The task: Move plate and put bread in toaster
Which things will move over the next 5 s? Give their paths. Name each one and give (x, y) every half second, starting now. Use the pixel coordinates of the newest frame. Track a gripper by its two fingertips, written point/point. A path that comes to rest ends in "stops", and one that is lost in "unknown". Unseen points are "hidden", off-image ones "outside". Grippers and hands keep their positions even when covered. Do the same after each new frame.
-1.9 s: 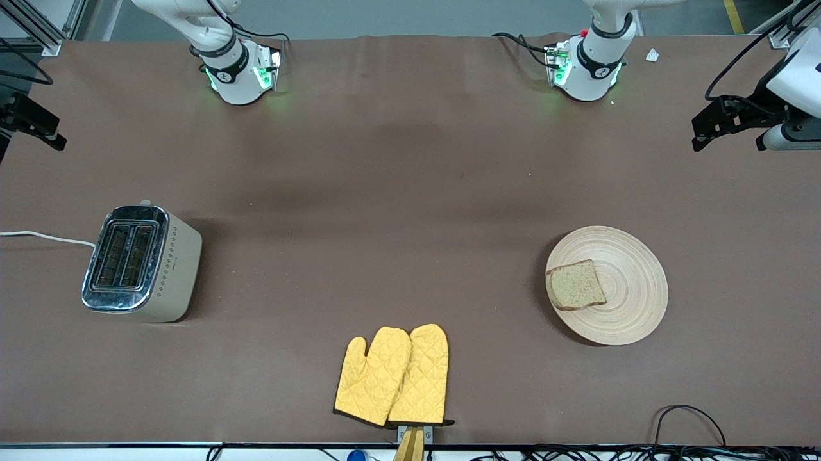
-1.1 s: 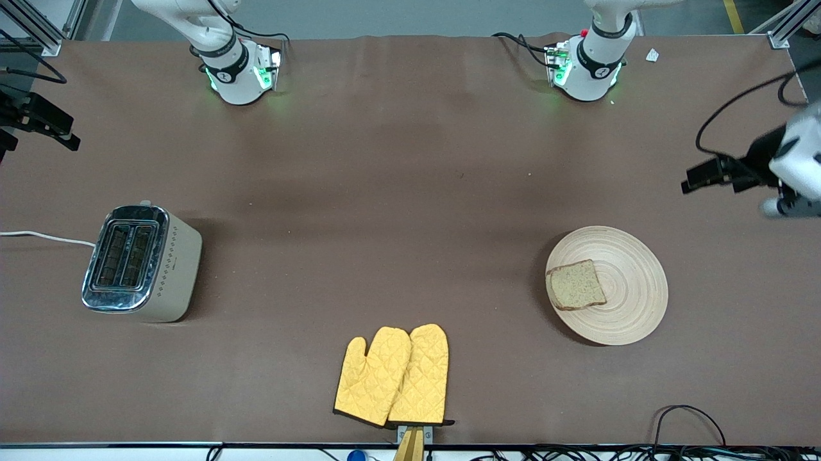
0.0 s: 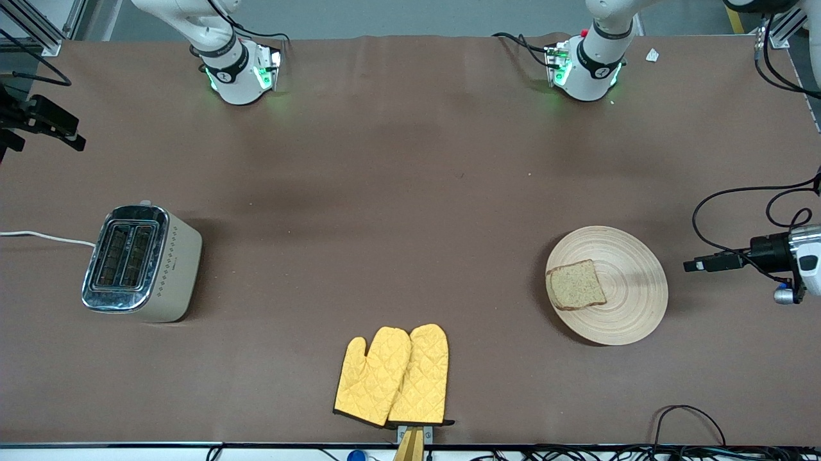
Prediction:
round wooden plate: (607, 286) (607, 286) (607, 286) (607, 286) (606, 287) (589, 282) (546, 269) (459, 248) (404, 244) (388, 248) (387, 250)
slice of bread: (576, 286) (576, 286) (576, 286) (576, 287) (577, 294) (557, 288) (512, 270) (424, 248) (370, 245) (357, 250) (357, 251)
robot's left gripper: (685, 267)/(695, 263) (679, 282)/(685, 277) (668, 291)/(672, 286) (658, 291)/(660, 289) (658, 289)/(659, 289) (656, 290)/(657, 290) (608, 285)/(609, 286) (509, 268)/(511, 270) (446, 259)/(447, 260) (437, 263)/(438, 264) (434, 263)/(437, 265)
robot's right gripper: (25, 147)/(82, 147) (26, 146)/(83, 146) (28, 146)/(84, 145) (29, 145)/(85, 145) (29, 145)/(85, 144) (25, 145)/(81, 145) (5, 154)/(63, 156) (64, 178)/(108, 175) (157, 240)/(194, 237) (218, 250)/(252, 245) (267, 253)/(298, 249)

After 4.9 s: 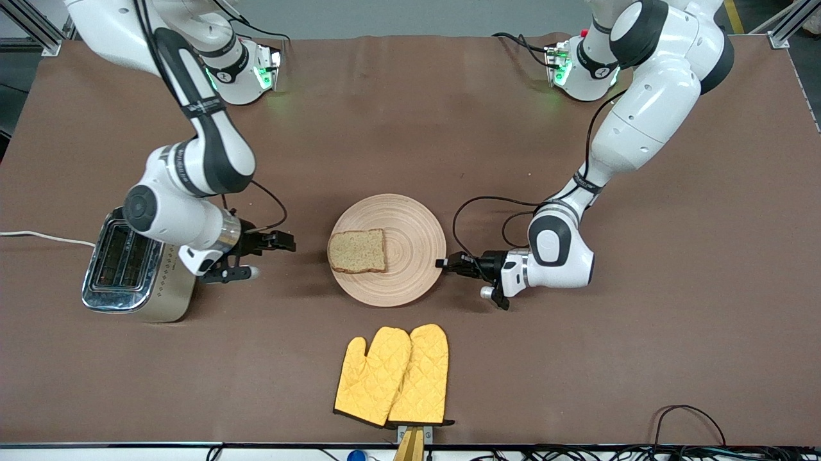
slice of bread: (357, 251) (357, 251) (357, 251) (358, 251) (360, 251) (361, 251) (361, 251) (361, 251) (352, 252) (338, 254) (291, 250)
robot's left gripper: (435, 263)/(437, 265) (441, 277)/(452, 282) (515, 310)/(532, 307) (567, 279)/(599, 273) (626, 222)/(676, 221) (684, 164)/(740, 164) (688, 157)/(743, 157) (699, 159)/(754, 157) stops
robot's right gripper: (262, 252)/(293, 248) (303, 253)/(333, 250) (313, 257)/(339, 254) (323, 255)/(344, 253) (324, 251)/(342, 250) (325, 249)/(342, 248) (326, 249)/(341, 248) (325, 249)/(340, 248) (332, 249)/(335, 248) (331, 247)/(333, 247) (272, 242)/(274, 242)

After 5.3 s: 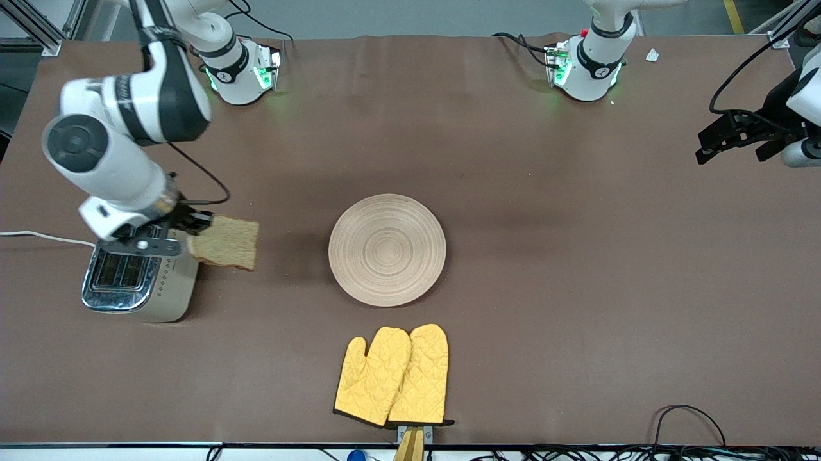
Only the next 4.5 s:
slice of bread: (224, 242) (122, 232) (119, 238) (117, 244) (114, 250) (119, 251) (125, 252) stops
robot's right gripper: (192, 231)/(194, 231) (82, 214)/(84, 214) (55, 214)/(58, 214) (60, 222)/(62, 222) (74, 232)/(77, 233) (79, 234)/(82, 235) (104, 241)/(106, 242) (126, 252)/(136, 254) (116, 242)/(159, 253) (47, 188)/(98, 199)

